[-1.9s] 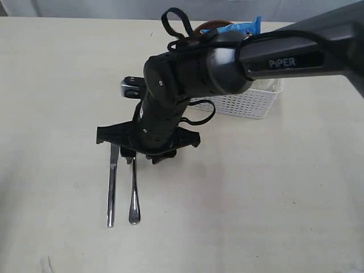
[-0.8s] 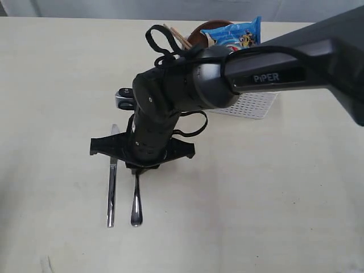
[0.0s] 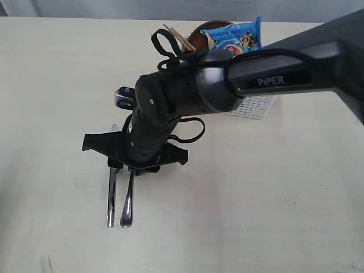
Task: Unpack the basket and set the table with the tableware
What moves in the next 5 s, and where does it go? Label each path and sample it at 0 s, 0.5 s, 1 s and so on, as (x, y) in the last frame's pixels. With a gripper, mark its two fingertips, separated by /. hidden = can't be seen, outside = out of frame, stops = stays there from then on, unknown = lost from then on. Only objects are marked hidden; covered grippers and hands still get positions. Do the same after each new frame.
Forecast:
steel fork: (132, 174) (132, 174) (132, 174) (132, 174) (136, 173) (151, 168) stops
steel table knife: (113, 175) (113, 175) (113, 175) (113, 175) (110, 175) (98, 171) stops
robot's right gripper: (120, 171)/(141, 174) (105, 164)/(134, 160) (84, 173)/(113, 164) (95, 181)/(122, 170) (107, 179)/(114, 177) (93, 172)/(100, 171) (92, 169)/(98, 170) (87, 173)/(103, 175) (97, 145)/(126, 146) (137, 167)/(161, 157) (145, 165)/(147, 164)

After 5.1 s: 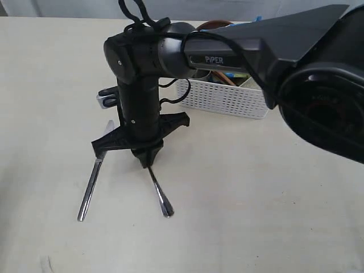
steel fork: (150, 168) (121, 169) (113, 171) stops
robot's right gripper: (145, 165)/(147, 164) (109, 164)/(111, 164) (108, 163)/(111, 163) (113, 165)/(116, 165) (102, 162)/(124, 164) (117, 91)/(142, 93) (190, 41)/(213, 43) (188, 43)/(207, 37) (188, 53)/(204, 43) (196, 67)/(212, 57) (199, 78)/(216, 70)

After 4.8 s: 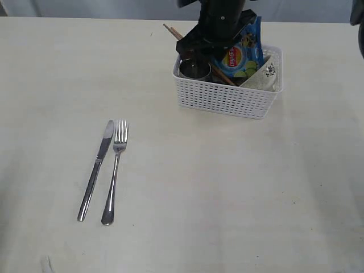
steel cup: (195, 77) (196, 78) (196, 69) (163, 24) (139, 59) (122, 87) (127, 86) (125, 87) (126, 86) (124, 85) (118, 81)
white plastic basket: (227, 81) (228, 82) (229, 82) (220, 79) stops
patterned white ceramic bowl: (258, 78) (258, 78) (259, 78) (250, 77) stops
robot's right gripper: (199, 69)/(216, 60) (202, 77)/(213, 72) (206, 63)/(208, 62) (180, 15)/(182, 15) (133, 60)/(135, 59) (132, 75)/(134, 74) (140, 72)/(142, 71) (135, 74)/(137, 73) (137, 77)/(139, 76) (136, 70)/(138, 69) (126, 69)/(136, 64)

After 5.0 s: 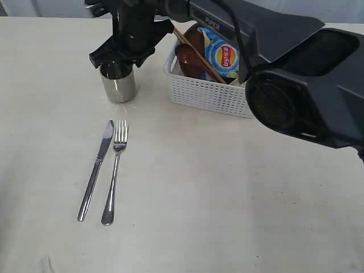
reddish wooden spoon: (204, 68) (204, 68) (204, 68) (204, 68) (204, 68) (204, 68) (204, 68) (204, 66) (206, 58) (210, 41) (222, 21)
robot's right gripper: (126, 69)/(136, 64) (122, 64)/(139, 56) (148, 22)/(167, 15) (183, 47)/(201, 40) (185, 61)/(200, 52) (184, 56)/(199, 47) (184, 60)/(198, 51) (190, 55)/(193, 54) (192, 48)/(195, 46) (192, 22)/(195, 20) outside

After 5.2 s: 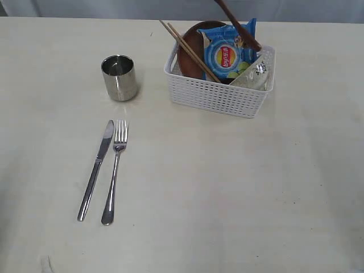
reddish wooden spoon: (228, 13) (202, 65) (176, 116) (155, 158) (159, 160) (162, 162) stops
white plastic basket: (220, 79) (220, 79) (220, 79) (220, 79) (220, 79) (220, 79) (220, 79) (220, 79) (222, 78) (229, 75) (236, 74)
pair of wooden chopsticks: (195, 57) (195, 57) (195, 57) (195, 57) (195, 57) (195, 57) (195, 57) (194, 57) (195, 59) (198, 64) (203, 67)
blue Lay's chip bag: (229, 52) (229, 52) (229, 52) (229, 52) (229, 52) (229, 52) (229, 52) (229, 52) (231, 51) (237, 47) (243, 45)
brown wooden plate: (209, 51) (209, 51) (209, 51) (209, 51) (209, 51) (209, 51) (209, 51) (209, 51) (210, 50) (214, 46) (219, 43)
patterned white ceramic bowl: (250, 77) (250, 77) (250, 77) (250, 77) (250, 77) (250, 77) (250, 77) (250, 77) (252, 74) (258, 66) (266, 59)
robot's right gripper: outside (197, 45)/(201, 44) (151, 104)/(154, 104) (148, 128)/(152, 129) (145, 115)/(166, 113) (245, 62)/(257, 40) (252, 90)/(248, 68) (256, 87)/(249, 65) (258, 90)/(251, 69) (260, 76)/(260, 74) (271, 71)/(270, 69)

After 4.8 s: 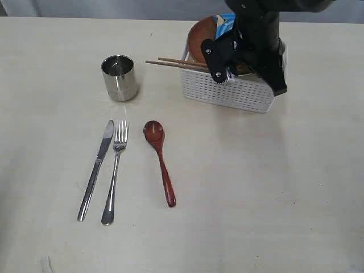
white plastic basket: (233, 74) (241, 74) (249, 74) (257, 75) (259, 75) (263, 75) (268, 78) stops
pair of wooden chopsticks: (199, 67) (210, 67) (221, 67) (232, 67) (233, 67) (235, 69) (238, 73) stops
blue Lay's chip bag: (241, 44) (247, 45) (254, 45) (260, 46) (261, 46) (268, 49) (273, 59) (263, 68) stops
brown wooden plate: (217, 44) (224, 43) (230, 42) (237, 42) (237, 42) (242, 46) (249, 61) (249, 71) stops
patterned white ceramic bowl: (261, 61) (273, 57) (285, 54) (296, 50) (295, 53) (296, 60) (297, 70) stops
robot's right gripper: (264, 74)/(263, 72) (285, 71)/(284, 70) (297, 64)/(295, 63) (301, 63)/(300, 62) (301, 64)/(300, 63) (295, 76)/(294, 74) (294, 90)/(288, 65) (278, 76)/(284, 46) (259, 70)/(286, 64) (267, 66)/(295, 61) (269, 70)/(285, 67)

